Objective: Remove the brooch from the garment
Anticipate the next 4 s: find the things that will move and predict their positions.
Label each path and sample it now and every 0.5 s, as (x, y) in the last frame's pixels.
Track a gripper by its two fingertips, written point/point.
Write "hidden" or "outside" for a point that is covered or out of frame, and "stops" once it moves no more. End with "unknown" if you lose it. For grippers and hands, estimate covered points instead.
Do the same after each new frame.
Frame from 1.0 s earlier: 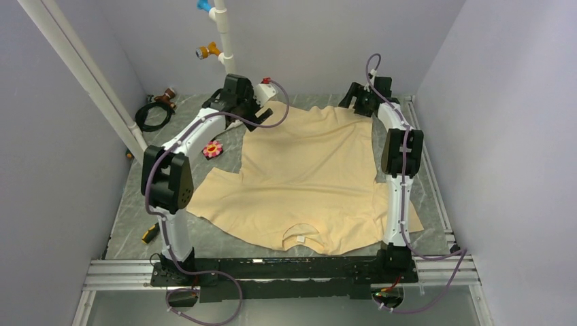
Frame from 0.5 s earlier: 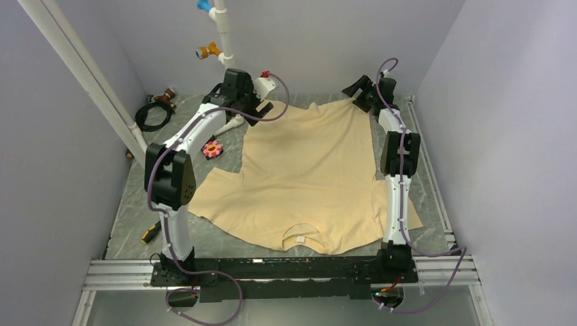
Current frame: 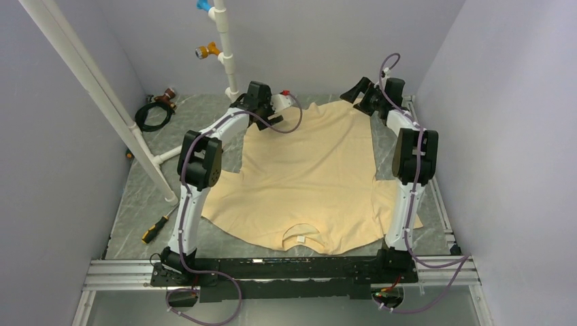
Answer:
robot's left gripper: (257, 101)/(266, 121) (267, 100)/(270, 122) (266, 93)/(268, 113) (262, 90)/(264, 110) (256, 89)/(258, 110) (264, 89)/(268, 110) (281, 77)/(290, 103) (245, 152)/(256, 174) (213, 159)/(232, 172)
robot's right gripper: (341, 97)/(354, 106) (341, 99)/(354, 107) (345, 106)/(357, 115) (346, 109)/(359, 117) (344, 108)/(357, 116) (346, 101)/(361, 106) (353, 98)/(372, 90) (356, 172)/(374, 158) (358, 177)/(379, 168)

